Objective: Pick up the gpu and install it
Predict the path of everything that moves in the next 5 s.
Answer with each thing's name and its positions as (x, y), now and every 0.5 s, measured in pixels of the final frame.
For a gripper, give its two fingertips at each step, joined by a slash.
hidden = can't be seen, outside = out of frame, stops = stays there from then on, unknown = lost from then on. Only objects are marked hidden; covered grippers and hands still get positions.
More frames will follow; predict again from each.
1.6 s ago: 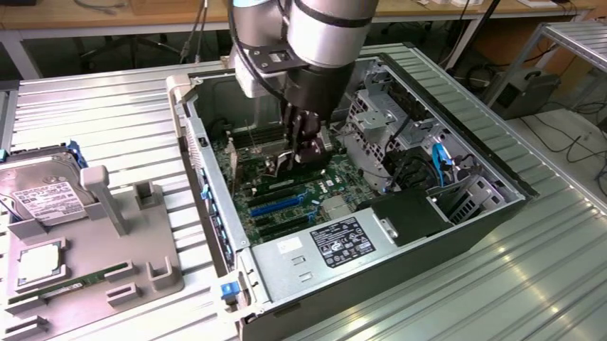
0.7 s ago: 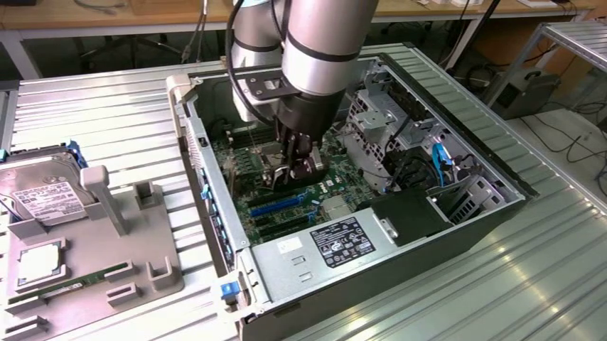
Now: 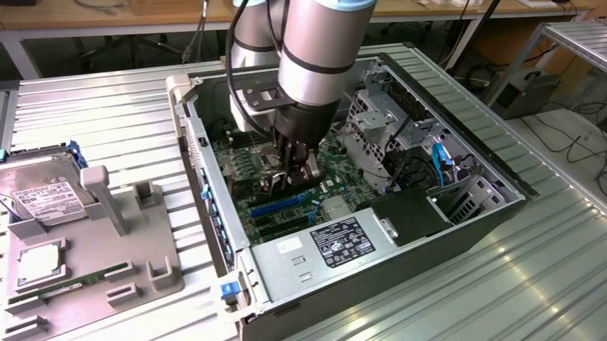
gripper: (284, 178)/(288, 186) (283, 182)/(287, 190) (282, 183)/(287, 191) (282, 184)/(286, 192) (282, 185)/(286, 193) (282, 185)/(287, 193) (282, 185)/(287, 194) (283, 187)/(287, 195) stops

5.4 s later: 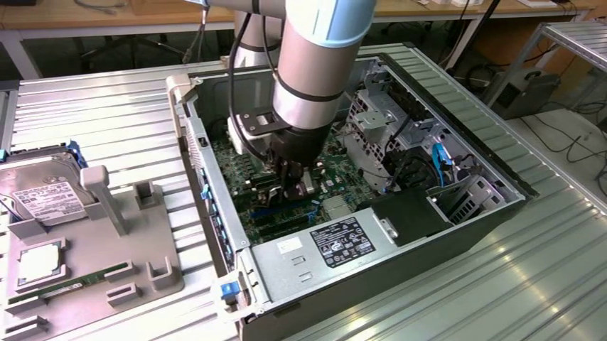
gripper: (281, 192)/(285, 200) (281, 193)/(285, 201) (280, 192)/(286, 202) (280, 186)/(287, 201) (281, 177)/(289, 193) (280, 178)/(283, 186) (280, 181)/(280, 182) stops

